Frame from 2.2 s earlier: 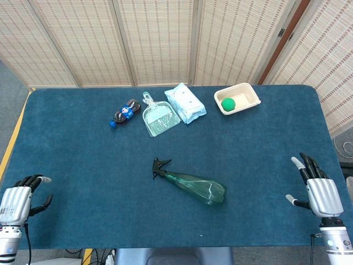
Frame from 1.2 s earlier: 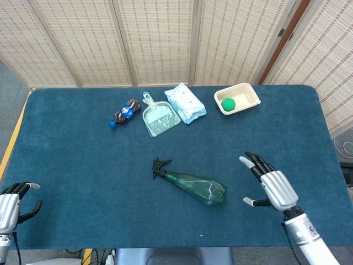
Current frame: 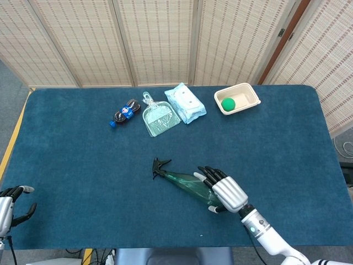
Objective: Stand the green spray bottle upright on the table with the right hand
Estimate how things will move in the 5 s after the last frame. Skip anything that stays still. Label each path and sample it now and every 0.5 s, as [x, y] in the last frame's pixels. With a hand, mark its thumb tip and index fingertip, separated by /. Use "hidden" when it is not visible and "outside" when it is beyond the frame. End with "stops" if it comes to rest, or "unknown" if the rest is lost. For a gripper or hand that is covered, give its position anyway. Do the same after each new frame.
green spray bottle: [194, 185] [194, 182] [196, 176] [196, 173] [196, 173] [196, 173] [196, 173] [196, 173] [196, 173] [197, 173] [201, 171]
left robot hand: [36, 203]/[34, 190] [36, 204]/[34, 191] [37, 204]/[35, 191] [37, 204]/[36, 191] [40, 202]/[39, 189] [40, 201]/[40, 187] [36, 202]/[35, 189] [33, 204]/[32, 191] stops
right robot hand: [209, 208]/[194, 174] [214, 199]/[202, 165] [222, 187]/[212, 153] [223, 186]/[211, 151] [214, 187]/[196, 156] [203, 188]/[181, 159] [194, 190]/[173, 163] [189, 190]/[171, 166] [185, 188]/[170, 168] [182, 185]/[169, 167] [184, 182]/[174, 165]

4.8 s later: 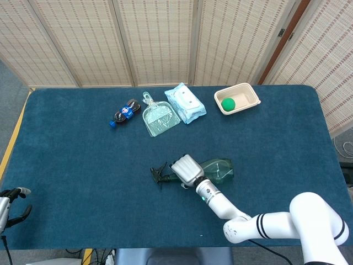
green spray bottle: [199, 172] [204, 169] [217, 161] [229, 158] [230, 161] [233, 163] [233, 163] [232, 165] [233, 166] [234, 167] [236, 168]
left robot hand: [31, 205]/[30, 192] [38, 204]/[37, 191] [44, 204]/[44, 191] [46, 205]/[46, 192] [46, 206]/[46, 193] [47, 207]/[47, 194] [46, 208]/[46, 195] [47, 208]/[47, 195] [48, 209]/[48, 195] [49, 209]/[50, 195] [51, 208]/[51, 195]
right robot hand: [182, 184]/[170, 167] [187, 178]/[182, 160] [205, 166]/[208, 147] [221, 163]/[228, 144] [227, 166]/[236, 147] [232, 167]/[244, 150] [231, 167]/[243, 150] [231, 169]/[242, 152] [232, 172]/[245, 154] [233, 175]/[248, 156] [236, 178]/[252, 157]

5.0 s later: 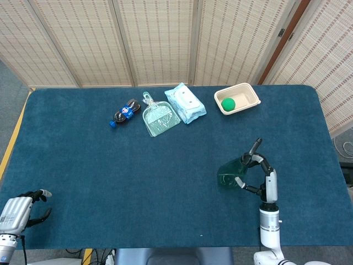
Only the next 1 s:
left robot hand: [51, 208]/[51, 195] [52, 206]/[52, 193] [50, 197]/[50, 183]
right robot hand: [236, 178]/[252, 157] [244, 182]/[254, 157] [264, 185]/[271, 160]

